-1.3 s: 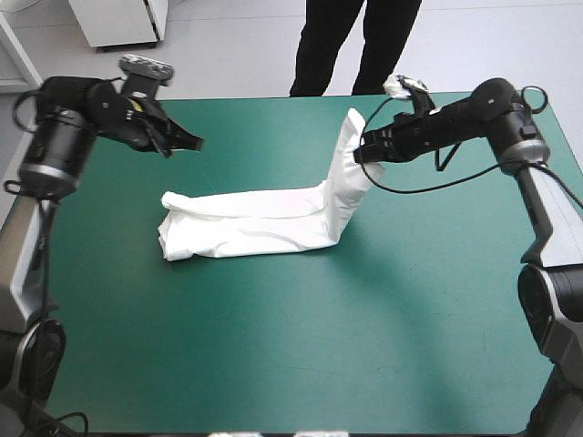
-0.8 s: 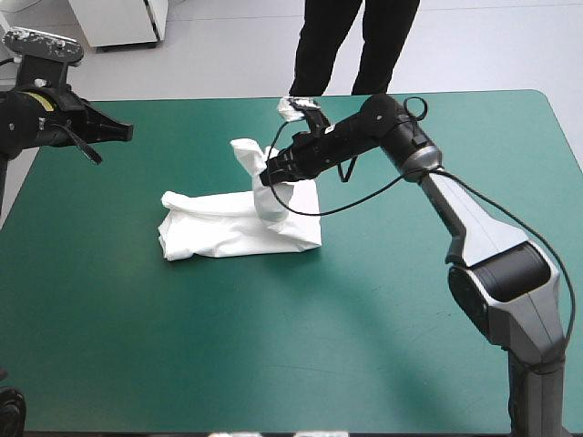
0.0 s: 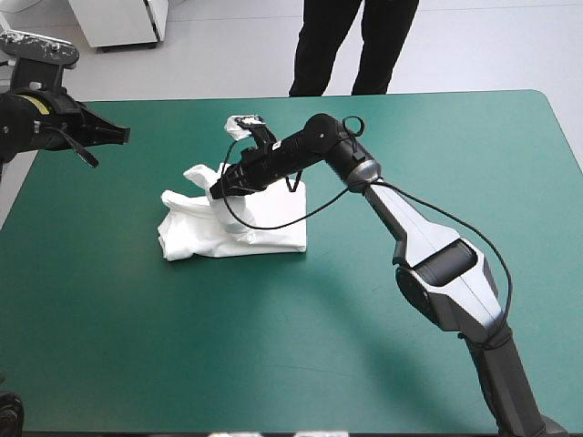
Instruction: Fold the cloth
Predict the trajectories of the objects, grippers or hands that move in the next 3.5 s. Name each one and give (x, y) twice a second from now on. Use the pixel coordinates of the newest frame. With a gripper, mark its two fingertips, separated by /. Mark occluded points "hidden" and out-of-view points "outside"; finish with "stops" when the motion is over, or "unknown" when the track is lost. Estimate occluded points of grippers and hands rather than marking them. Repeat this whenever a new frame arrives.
white cloth: (234, 218) (234, 219) (234, 219) (234, 219) (258, 214) (304, 203) (350, 191) (447, 209)
left gripper: (127, 139)/(128, 132) (121, 161)/(123, 153) (115, 183)/(118, 175) (113, 190)/(116, 182) (115, 193)/(118, 185) (119, 198)/(122, 189) (123, 203)/(127, 194) (127, 200)/(129, 191)
right gripper: (214, 196)/(211, 189) (256, 193)/(253, 186) (297, 190)/(295, 183) (299, 207)/(297, 201) (314, 216)/(312, 209) (361, 207)/(359, 201) (407, 199)/(405, 192) (510, 227)/(510, 221)

